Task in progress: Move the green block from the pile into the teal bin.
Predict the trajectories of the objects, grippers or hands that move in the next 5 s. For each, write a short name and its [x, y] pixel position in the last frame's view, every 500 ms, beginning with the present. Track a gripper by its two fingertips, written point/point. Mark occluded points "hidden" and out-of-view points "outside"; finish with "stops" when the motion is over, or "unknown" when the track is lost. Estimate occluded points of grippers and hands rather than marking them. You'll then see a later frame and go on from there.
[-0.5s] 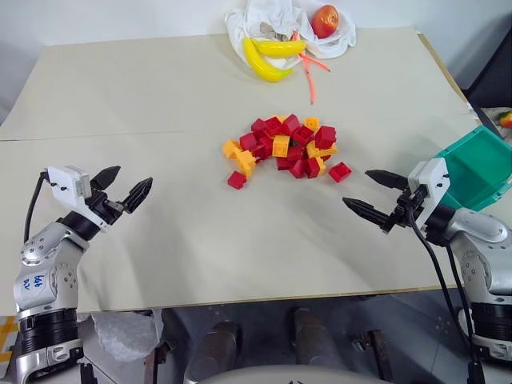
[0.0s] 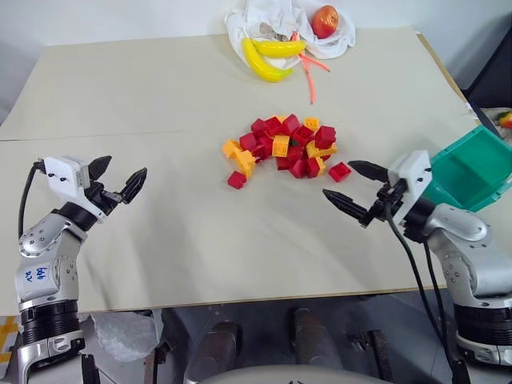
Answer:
green block: [293, 144] hidden hidden [281, 138] [267, 143] [260, 145] [265, 146] [270, 146] [263, 145] [259, 151] [310, 130]
red block: [291, 125] hidden hidden hidden [329, 113] [330, 113] [339, 115] [344, 116] [335, 115] [332, 114] hidden
red block: [326, 137] hidden hidden hidden [380, 156] hidden hidden hidden [382, 158] [382, 158] [386, 160]
long yellow block: [322, 149] hidden hidden hidden [348, 136] [346, 136] [354, 138] [360, 139] [352, 138] [349, 137] hidden
small yellow block: [281, 146] [273, 145] [266, 145] [262, 145] [251, 145] [245, 146] [251, 146] [255, 146] [248, 146] [243, 146] [247, 146]
small yellow block: [311, 124] hidden hidden [296, 121] hidden [294, 116] [303, 116] [308, 117] [300, 116] [298, 116] [304, 116]
red block: [284, 162] [277, 162] [270, 162] [267, 161] [261, 161] [257, 168] [263, 170] [267, 170] [261, 170] [257, 176] [261, 177]
red block: [298, 169] [291, 168] [284, 168] [281, 167] [277, 167] [275, 182] [280, 186] [284, 186] [278, 186] [276, 186] [281, 186]
left gripper: [111, 156]/[146, 168] [149, 162]/[176, 184] [187, 168]/[205, 199] [182, 160]/[201, 190] [180, 160]/[201, 187] [179, 159]/[200, 187] [178, 164]/[198, 192] [180, 167]/[198, 199] [179, 172]/[198, 204] [174, 173]/[194, 204] [205, 159]/[223, 193]
right gripper: [347, 162]/[322, 190] [309, 144]/[286, 162] [270, 126]/[250, 134] [293, 128]/[275, 143] [279, 131]/[269, 151] [284, 135]/[269, 162] [315, 139]/[302, 170] [299, 139]/[282, 167] [266, 132]/[249, 157] [260, 138]/[247, 160] [309, 118]/[296, 142]

